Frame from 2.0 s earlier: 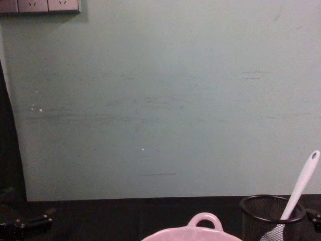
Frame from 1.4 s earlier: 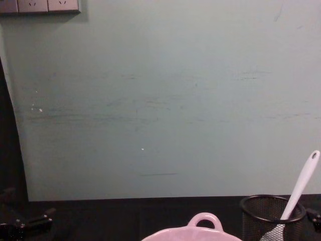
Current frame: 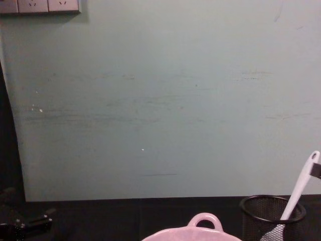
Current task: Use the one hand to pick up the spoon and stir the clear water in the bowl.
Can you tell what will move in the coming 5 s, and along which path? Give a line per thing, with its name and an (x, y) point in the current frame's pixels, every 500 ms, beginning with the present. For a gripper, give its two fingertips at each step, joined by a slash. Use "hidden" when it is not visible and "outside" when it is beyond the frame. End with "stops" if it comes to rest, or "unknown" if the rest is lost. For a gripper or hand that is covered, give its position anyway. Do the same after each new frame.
white silicone spatula: (289, 208) (289, 208) (289, 208) (283, 186) (276, 164) (271, 146) (269, 134) (266, 123) (235, 135) (193, 164) (185, 194)
robot's right gripper: (312, 169)/outside (291, 146)/(313, 173) (291, 149)/(309, 170) (298, 157)/(306, 165) (292, 138)/(296, 139) (267, 67)/(272, 67) (262, 60)/(266, 59) (262, 59)/(266, 59) (235, 63)/(240, 63) (183, 108)/(187, 107) (177, 138)/(181, 136)

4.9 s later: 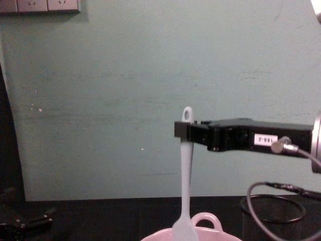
white silicone spatula: (186, 189) (182, 213) (166, 210) (181, 203) (210, 204) (179, 216) (176, 209) (215, 203) (175, 223) (154, 215) (192, 203)
robot's right gripper: (179, 129)/(183, 128) (170, 154)/(175, 152) (157, 152)/(162, 150) (171, 149)/(175, 148) (208, 147)/(213, 146) (170, 159)/(175, 157) (162, 156)/(167, 155) (210, 151)/(214, 150) (167, 165)/(172, 162) (143, 158)/(148, 156) (189, 148)/(194, 146)

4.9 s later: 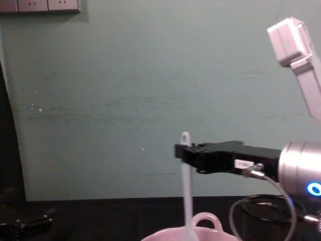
white silicone spatula: (188, 203) (216, 204) (195, 206) (175, 207) (185, 210) (183, 215) (167, 214) (193, 209) (191, 214) (165, 214) (183, 203)
robot's right gripper: (180, 150)/(185, 148) (208, 149)/(212, 147) (157, 161)/(162, 159) (155, 153)/(160, 152) (197, 145)/(201, 143) (167, 162)/(172, 160) (144, 158)/(149, 156) (191, 149)/(196, 147) (184, 159)/(189, 157) (148, 156)/(154, 154) (173, 144)/(178, 143)

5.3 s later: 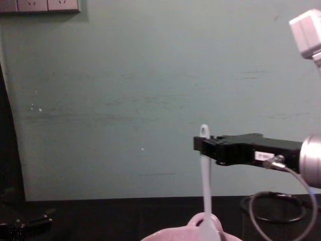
white silicone spatula: (207, 196) (195, 215) (186, 214) (177, 208) (205, 210) (170, 218) (163, 202) (188, 161) (225, 118) (251, 118) (264, 148)
robot's right gripper: (199, 142)/(203, 141) (192, 157)/(197, 155) (144, 163)/(150, 161) (163, 154)/(168, 153) (197, 151)/(202, 149) (149, 165)/(154, 162) (141, 151)/(147, 149) (172, 86)/(177, 85) (214, 52)/(218, 51) (239, 63)/(243, 62) (252, 92)/(257, 91)

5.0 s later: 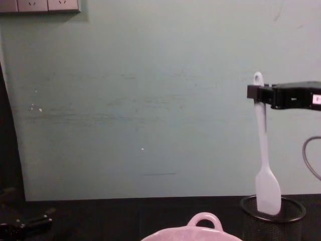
white silicone spatula: (264, 148) (269, 170) (275, 186) (278, 193) (278, 200) (281, 206) (282, 209) stops
robot's right gripper: (252, 92)/(257, 91) (260, 113)/(265, 113) (277, 128)/(281, 129) (280, 135)/(284, 137) (278, 144)/(281, 146) (283, 154)/(286, 156) (283, 153)/(294, 162) (304, 159)/outside (319, 175)/outside (315, 210)/outside (317, 213)/outside

